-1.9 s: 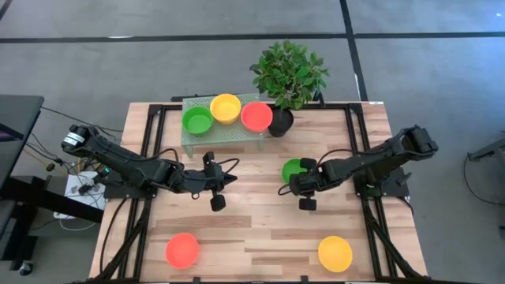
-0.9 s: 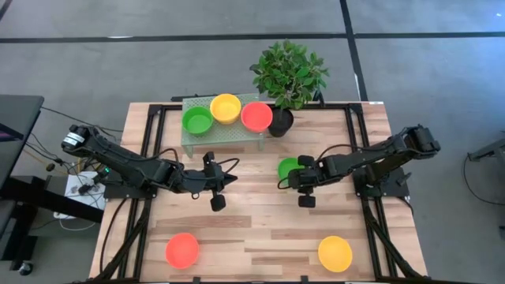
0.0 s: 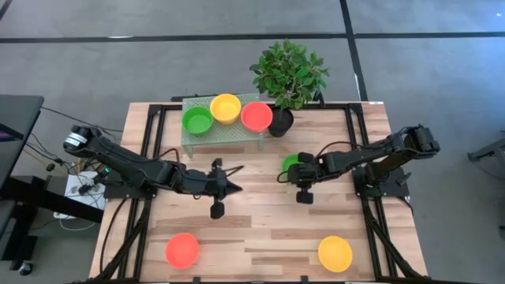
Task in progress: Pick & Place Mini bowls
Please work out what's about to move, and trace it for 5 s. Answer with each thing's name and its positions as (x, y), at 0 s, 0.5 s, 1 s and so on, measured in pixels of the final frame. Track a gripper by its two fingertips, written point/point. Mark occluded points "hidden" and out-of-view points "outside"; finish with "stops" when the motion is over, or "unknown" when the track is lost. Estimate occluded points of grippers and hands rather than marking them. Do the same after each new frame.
green mini bowl: (295, 168) (278, 179) (264, 185) (260, 185) (257, 187) (256, 189) (255, 190) (253, 192) (226, 173) (194, 118) (196, 113)
robot's left gripper: (242, 190)/(242, 190) (261, 191)/(260, 196) (261, 200)/(260, 205) (257, 198)/(256, 203) (258, 194)/(258, 199) (258, 196)/(257, 201) (255, 198)/(254, 201) (251, 207)/(251, 207) (226, 198)/(226, 198) (202, 134)/(203, 134) (204, 125)/(204, 126)
robot's right gripper: (294, 182)/(294, 182) (277, 193)/(277, 193) (267, 200)/(267, 200) (264, 199)/(264, 199) (262, 200)/(262, 200) (262, 201)/(261, 201) (261, 201)/(261, 201) (259, 202)/(259, 200) (259, 202)/(258, 199) stops

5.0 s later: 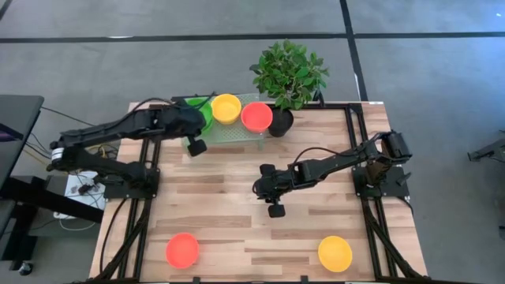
robot's left gripper: (204, 125)/(204, 126) (202, 127)/(202, 128) (204, 126)/(204, 127) (204, 125)/(206, 129) (216, 150)/(218, 155) (222, 185)/(223, 190) (223, 190)/(223, 195) stops
robot's right gripper: (257, 199)/(257, 196) (258, 200)/(257, 197) (258, 200)/(257, 197) (258, 200)/(257, 197) (258, 203)/(257, 200) (255, 212)/(255, 209) (268, 226)/(266, 221) (311, 249)/(315, 241) (320, 260)/(326, 255) (319, 261)/(324, 257) (316, 258)/(320, 254)

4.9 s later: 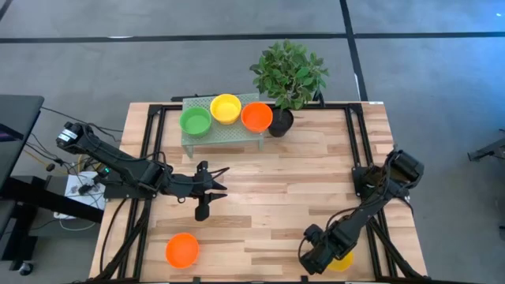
yellow mini bowl: (336, 253) (319, 242) (282, 215) (269, 206) (260, 199) (257, 198) (256, 198) (247, 194) (234, 148) (223, 106) (224, 103)
robot's left gripper: (227, 190)/(227, 195) (229, 190)/(229, 196) (240, 209)/(238, 214) (255, 200)/(254, 205) (257, 202)/(255, 207) (253, 204)/(251, 207) (250, 212)/(250, 212) (242, 217)/(242, 217) (233, 161)/(233, 162) (228, 113)/(228, 113) (230, 113)/(230, 114)
robot's right gripper: (317, 259)/(322, 255) (310, 255)/(311, 254) (279, 226)/(279, 226) (269, 219)/(269, 219) (265, 211)/(265, 211) (262, 212)/(262, 212) (258, 209)/(257, 206) (269, 198)/(268, 193) (285, 186)/(284, 181) (285, 173)/(285, 168) (284, 173)/(284, 169)

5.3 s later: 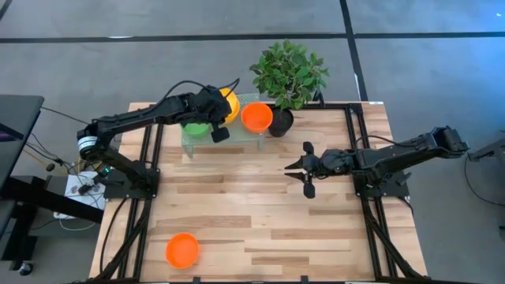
red-orange mini bowl: (182, 250) (182, 250) (182, 250) (182, 250) (182, 250) (182, 250) (185, 250) (187, 258) (187, 260) (189, 256) (203, 238)
robot's left gripper: (227, 115)/(227, 116) (227, 115)/(228, 118) (235, 133)/(237, 139) (214, 202)/(216, 208) (185, 238)/(189, 242) (179, 230)/(181, 234) (177, 234)/(178, 235) (181, 239)/(183, 242) (184, 242)/(186, 245) (183, 240)/(184, 242) (195, 228)/(196, 229)

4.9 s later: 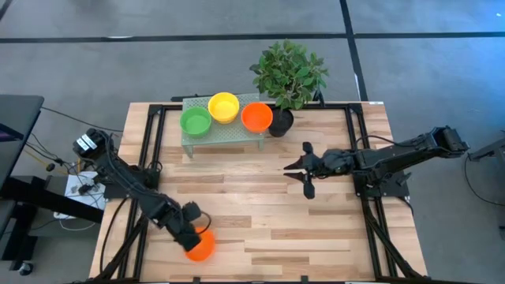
red-orange mini bowl: (199, 244) (231, 204) (245, 182) (244, 181) (254, 181) (269, 175) (272, 147) (256, 124) (255, 119) (255, 116) hidden
robot's left gripper: (191, 232)/(191, 233) (224, 194)/(224, 194) (235, 172)/(235, 172) (234, 172)/(234, 172) (235, 168)/(237, 171) (236, 168)/(238, 170) (240, 189)/(240, 191) (220, 174)/(220, 176) stops
robot's right gripper: (284, 174)/(284, 169) (278, 199)/(277, 194) (255, 205)/(252, 197) (251, 195)/(248, 189) (252, 191)/(252, 191) (270, 191)/(270, 191) (272, 166)/(272, 166) (254, 144)/(254, 144) (249, 129)/(249, 128) (254, 123)/(254, 122) (252, 126)/(253, 125)

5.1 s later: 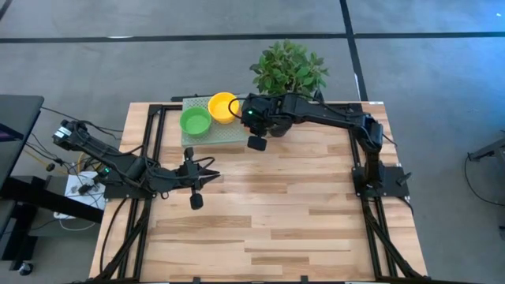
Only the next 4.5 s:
robot's left gripper: (220, 173)/(220, 175) (220, 173)/(220, 175) (217, 163)/(217, 165) (194, 155)/(194, 156) (185, 155)/(185, 156) (189, 161)/(189, 162) (193, 161)/(193, 162) (196, 162)/(196, 163) (199, 165)/(199, 166) (201, 166)/(201, 168)
robot's right gripper: (252, 127)/(253, 125) (250, 131)/(251, 127) (288, 139)/(289, 134) (310, 164)/(310, 160) (321, 167)/(320, 163) (317, 164)/(317, 160) stops

